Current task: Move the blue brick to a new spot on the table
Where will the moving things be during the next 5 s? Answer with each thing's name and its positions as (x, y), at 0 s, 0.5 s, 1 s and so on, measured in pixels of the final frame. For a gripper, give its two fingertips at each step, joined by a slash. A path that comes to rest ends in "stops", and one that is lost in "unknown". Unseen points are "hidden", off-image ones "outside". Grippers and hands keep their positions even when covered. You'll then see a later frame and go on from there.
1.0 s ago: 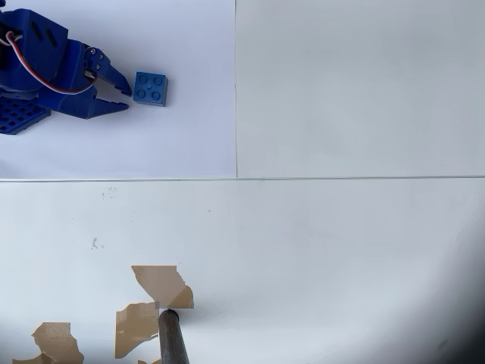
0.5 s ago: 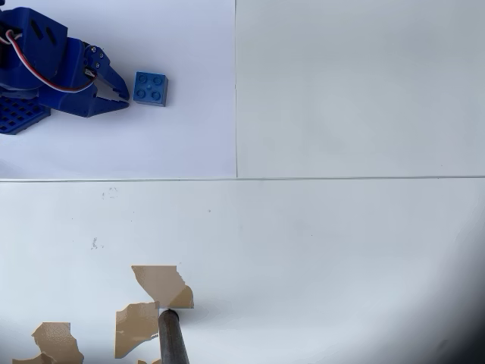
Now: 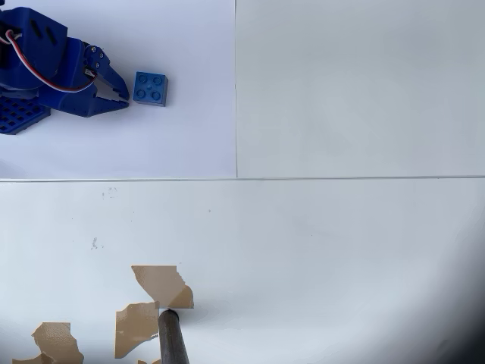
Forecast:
blue brick: (151, 89) (151, 89) (151, 89) (151, 89) (151, 89) (151, 89) (151, 88) (160, 80) hidden hidden hidden
gripper: (128, 104)/(128, 104) (128, 104)/(128, 104) (129, 103)/(129, 103) (121, 93)/(122, 91) (142, 101)/(158, 47) (149, 112)/(160, 61) (158, 106)/(164, 80) (154, 99)/(160, 79) (237, 82)/(245, 60) (264, 93)/(272, 74) (293, 90)/(305, 67)

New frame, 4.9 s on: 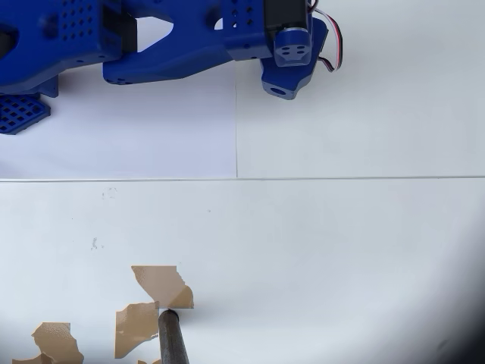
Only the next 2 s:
gripper: (293, 86)/(303, 66) (268, 99)/(290, 61) (128, 67)/(131, 56) (116, 89)/(116, 88) (123, 111)/(123, 111)

